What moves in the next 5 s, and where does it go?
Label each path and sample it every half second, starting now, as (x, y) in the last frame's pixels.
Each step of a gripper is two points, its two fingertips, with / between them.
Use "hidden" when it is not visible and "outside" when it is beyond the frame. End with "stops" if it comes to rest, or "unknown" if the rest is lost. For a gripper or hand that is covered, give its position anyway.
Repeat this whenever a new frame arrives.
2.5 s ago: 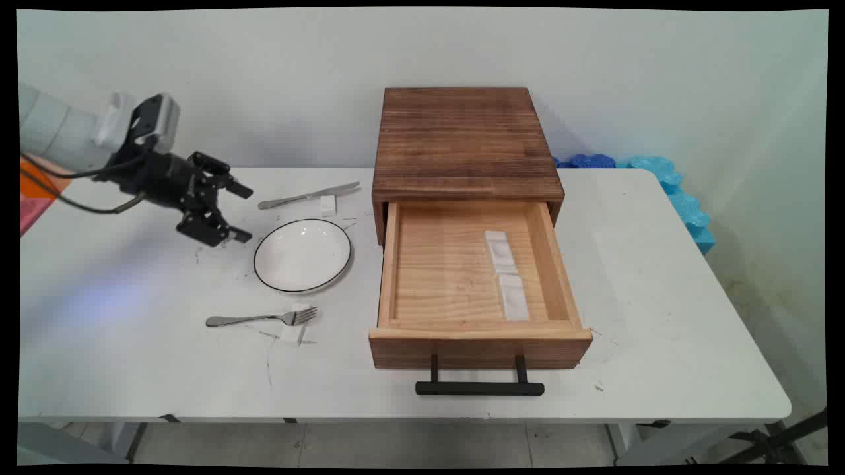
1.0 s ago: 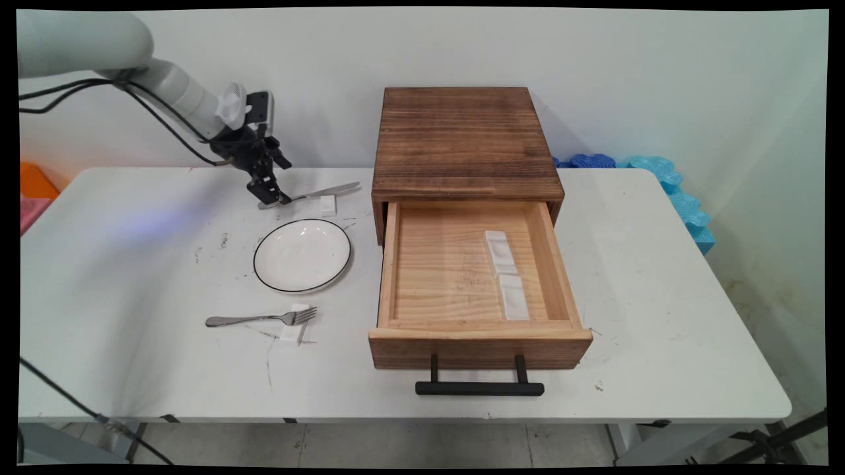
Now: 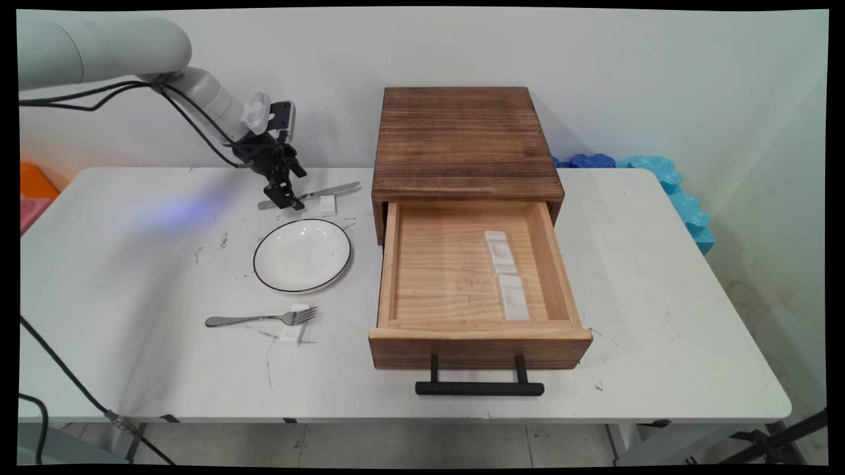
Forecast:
silver table knife: (309, 195) (309, 195) (309, 195) (307, 196) (306, 196) (304, 192) (303, 188) (302, 185) (301, 183) (300, 180) (299, 174)
black robot gripper: (302, 208)/(305, 175) (305, 207)/(307, 180) (307, 205)/(309, 185) (304, 202)/(306, 191) (302, 200)/(305, 194) (300, 197)/(303, 190) (299, 194)/(302, 187) (298, 190)/(301, 184) (297, 188)/(300, 181) (296, 185)/(300, 179) (295, 180)/(297, 172)

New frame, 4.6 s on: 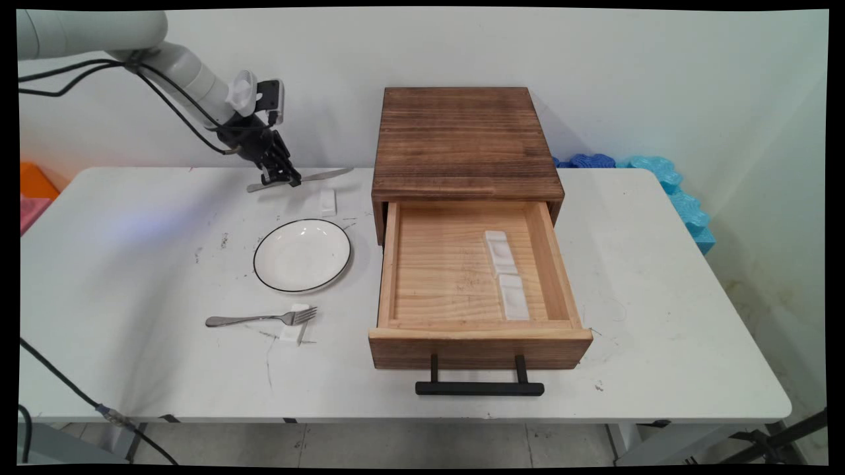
silver table knife: (300, 179) (298, 173) (298, 169) (308, 175) (330, 185) (365, 196) (404, 205) (431, 211) (456, 217) (472, 224) (476, 232)
black robot gripper: (296, 185)/(300, 178) (294, 179)/(297, 171) (294, 175)/(297, 168) (304, 183)/(308, 174) (324, 192)/(328, 182) (359, 204)/(363, 194) (398, 213)/(402, 203) (424, 219)/(428, 210) (449, 225)/(453, 216) (465, 231)/(469, 222) (469, 240)/(473, 231)

